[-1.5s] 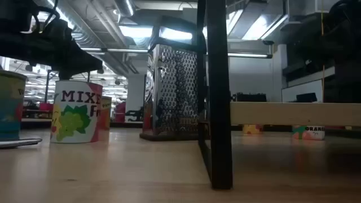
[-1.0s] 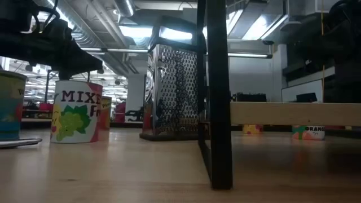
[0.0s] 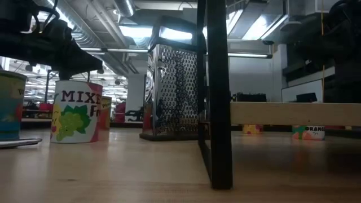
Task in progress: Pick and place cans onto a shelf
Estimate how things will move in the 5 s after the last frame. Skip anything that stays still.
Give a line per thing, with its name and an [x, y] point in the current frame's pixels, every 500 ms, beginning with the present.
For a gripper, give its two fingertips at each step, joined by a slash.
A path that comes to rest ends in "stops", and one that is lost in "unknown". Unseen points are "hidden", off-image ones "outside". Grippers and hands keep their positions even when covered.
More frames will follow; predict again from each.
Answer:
left gripper: [103, 62]/[102, 68] [103, 62]/[102, 67] [103, 62]/[102, 67] [103, 58]/[102, 63] [104, 46]/[103, 54] [110, 16]/[108, 26] [118, 43]/[122, 44] [114, 76]/[120, 75] [108, 92]/[113, 92] [105, 99]/[109, 100] [104, 101]/[107, 101]
right gripper: [293, 46]/[295, 53] [293, 46]/[295, 53] [293, 46]/[295, 53] [293, 46]/[295, 53] [292, 46]/[294, 52] [282, 37]/[284, 44] [278, 34]/[280, 41] stops

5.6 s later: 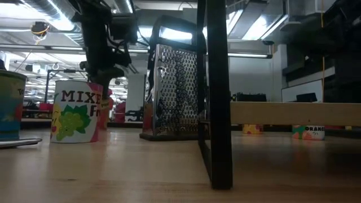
yellow and red pineapple can: [98, 113] [108, 96] [128, 64] [148, 32] hidden hidden hidden hidden [250, 4] [249, 7] [247, 11]
left gripper: [104, 100]/[105, 100] [108, 80]/[111, 79] [121, 47]/[125, 45] [138, 20]/[142, 17] outside outside outside outside [221, 0]/[224, 0] stops
right gripper: [276, 33]/[279, 41] [285, 34]/[283, 46] [284, 19]/[292, 29] outside outside outside outside outside outside outside outside

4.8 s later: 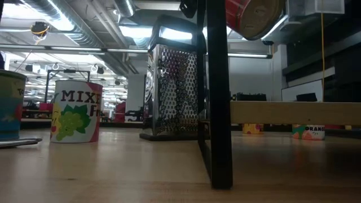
yellow and red pineapple can: [248, 10] [246, 13] [260, 12] [274, 12] [288, 11] hidden hidden hidden hidden hidden hidden

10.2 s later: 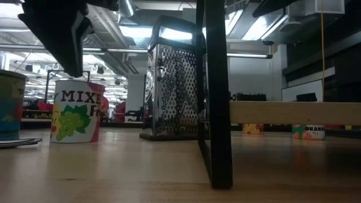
mixed fruit can: [76, 112] [76, 112] [77, 112] [80, 112] [89, 89] hidden hidden hidden [255, 21] [256, 25] [256, 28]
left gripper: [78, 77]/[72, 76] [79, 79]/[74, 77] [77, 90]/[76, 87] [80, 91]/[80, 89] [87, 66]/[88, 64] outside outside outside [240, 0]/[243, 0] [243, 1]/[246, 0] [244, 2]/[247, 0]
right gripper: [252, 15]/[254, 17] [253, 14]/[256, 16] [253, 14]/[256, 16] [253, 13]/[256, 16] [251, 10]/[254, 13] outside outside outside outside outside [269, 2]/[265, 0]

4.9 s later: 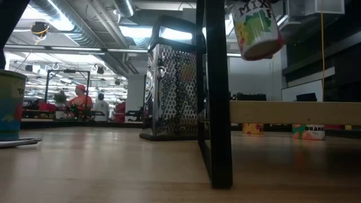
mixed fruit can: [257, 28] [255, 29] [254, 30] [260, 31] [313, 10] hidden hidden hidden hidden hidden hidden
left gripper: [245, 2]/[248, 0] [239, 2]/[242, 0] [234, 3]/[237, 0] outside outside outside outside outside outside outside outside

